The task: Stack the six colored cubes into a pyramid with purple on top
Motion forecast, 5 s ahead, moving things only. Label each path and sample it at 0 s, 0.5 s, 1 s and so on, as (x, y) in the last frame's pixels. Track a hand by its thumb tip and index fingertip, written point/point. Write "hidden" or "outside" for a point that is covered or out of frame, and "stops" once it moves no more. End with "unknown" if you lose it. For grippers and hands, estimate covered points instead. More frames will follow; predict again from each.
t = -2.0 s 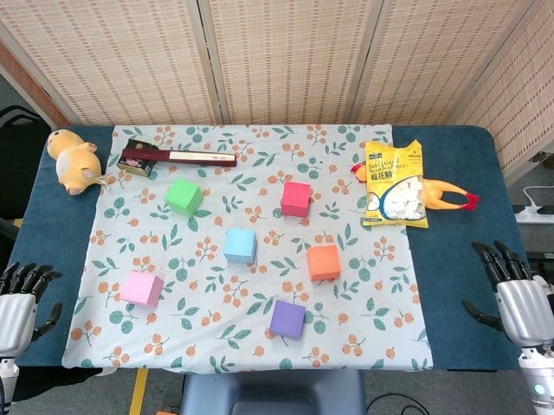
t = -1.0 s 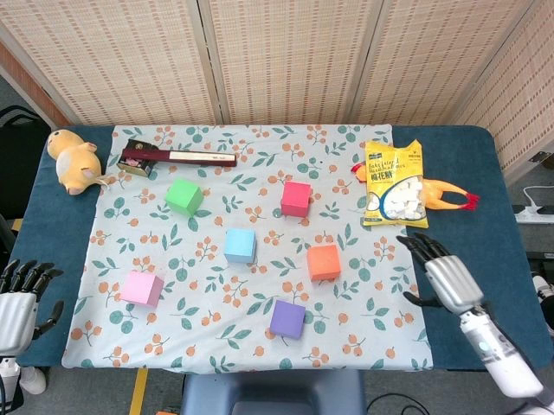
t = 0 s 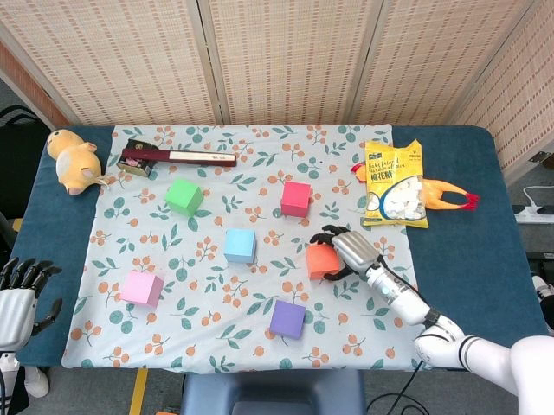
orange cube: (323, 262) (306, 250) (283, 245) (269, 246) (262, 245) stops
left robot hand: (59, 299)/(61, 270) (58, 301)/(61, 271) (56, 302)/(58, 273) (54, 303)/(56, 274) (53, 303)/(55, 275) (53, 303)/(55, 275) (52, 304)/(54, 276) (52, 304)/(54, 276) (54, 303)/(55, 275) (60, 300)/(63, 271) (98, 289)/(109, 255)
right robot hand: (325, 276)/(311, 241) (306, 264)/(296, 229) (283, 259)/(274, 225) (270, 260)/(261, 227) (263, 258)/(254, 225) (264, 259)/(254, 226) (263, 259)/(251, 222) (262, 258)/(249, 212) (264, 259)/(249, 214) (266, 261)/(251, 213) (343, 244)/(334, 187)

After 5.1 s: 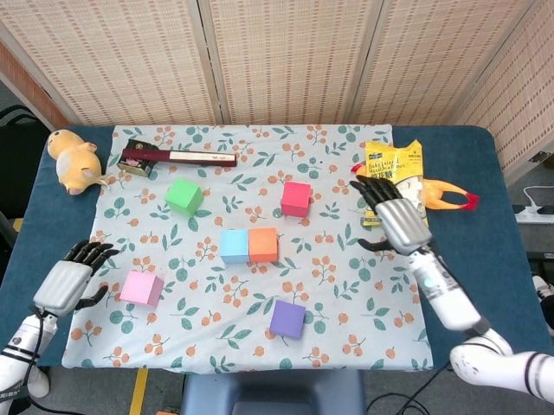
pink cube: (142, 289) (143, 288) (145, 286) (160, 260) (184, 246) (201, 245) (203, 246) stops
left robot hand: (106, 287)/(119, 252) (125, 298)/(141, 260) (135, 300)/(149, 266) (151, 276)/(163, 242) (178, 260)/(188, 228) (197, 258)/(204, 227) (199, 258)/(206, 227) (201, 258)/(207, 227) (203, 259)/(209, 228) stops
right robot hand: (358, 240)/(351, 182) (396, 256)/(393, 195) (409, 264)/(409, 203) (414, 265)/(415, 203) (421, 266)/(424, 205) (426, 268)/(430, 207) (430, 268)/(436, 207) stops

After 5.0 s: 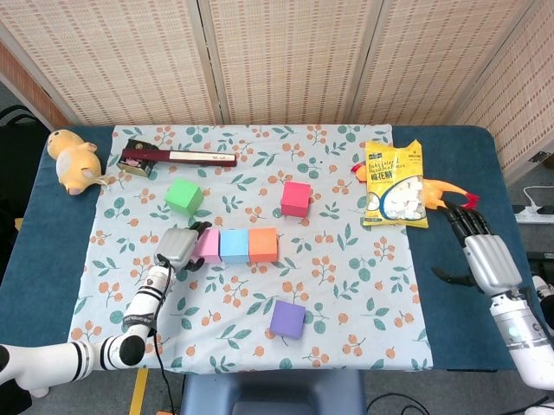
left robot hand: (203, 259)/(211, 225) (204, 262)/(212, 221) (203, 265)/(212, 223) (195, 260)/(204, 218) (182, 247)/(191, 206) (190, 251)/(203, 209) (194, 251)/(207, 209) (189, 248)/(201, 206) (172, 228)/(184, 186) (165, 211)/(183, 173) (174, 212)/(193, 179)

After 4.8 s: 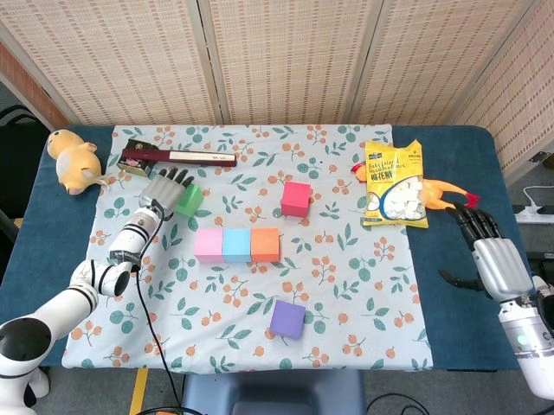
green cube: (184, 198) (185, 199) (199, 201) (215, 222) (217, 236) (226, 240) stops
left robot hand: (171, 214)/(193, 178) (177, 210)/(194, 181) (189, 213)/(204, 182) (199, 233)/(221, 201) (203, 247)/(227, 215) (214, 253)/(236, 220) (214, 257)/(241, 219) (214, 259)/(244, 218) (212, 253)/(246, 216) (204, 254)/(238, 222) (206, 252)/(235, 223)

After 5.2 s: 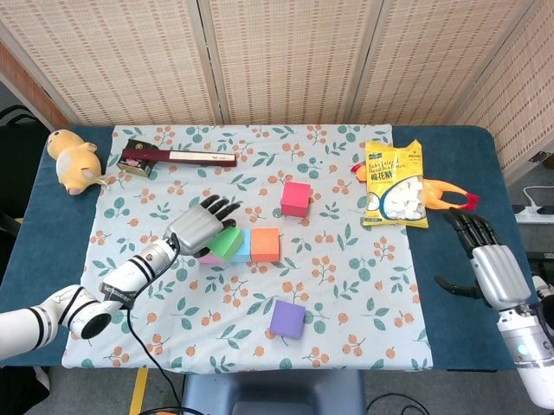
green cube: (225, 243) (225, 235) (218, 230) (217, 232) (217, 233) (216, 234) stops
left robot hand: (208, 250)/(235, 223) (210, 246)/(233, 214) (208, 242)/(225, 208) (209, 244)/(222, 209) (209, 247)/(221, 211) (209, 248)/(219, 213) (209, 249)/(220, 214) stops

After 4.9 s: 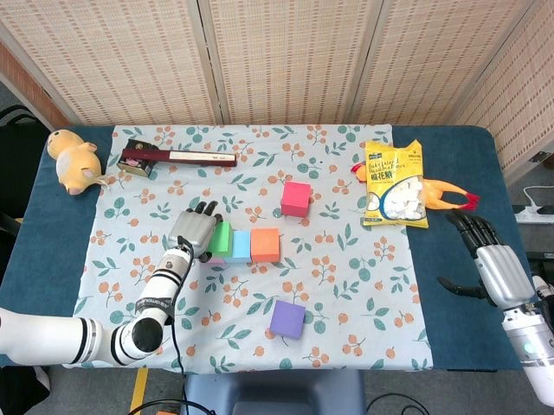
red cube: (295, 199) (295, 199) (295, 199) (295, 199) (295, 199) (295, 199) (295, 199) (295, 199) (295, 198) (288, 197) (272, 210)
left robot hand: (210, 254)/(222, 218) (212, 257)/(225, 211) (216, 252)/(229, 202) (167, 216)/(171, 187) (104, 234)/(107, 209) (77, 268)/(78, 238) (72, 284)/(73, 254) (70, 288)/(71, 258) (63, 290)/(64, 260) stops
right robot hand: (438, 278)/(447, 214) (438, 278)/(447, 214) (440, 278)/(449, 214) (438, 276)/(443, 213) (410, 268)/(405, 207) (369, 249)/(359, 193) (328, 230)/(319, 179) (304, 218)/(297, 170) (295, 213)/(289, 170) (287, 211)/(276, 172) (273, 223)/(256, 183)

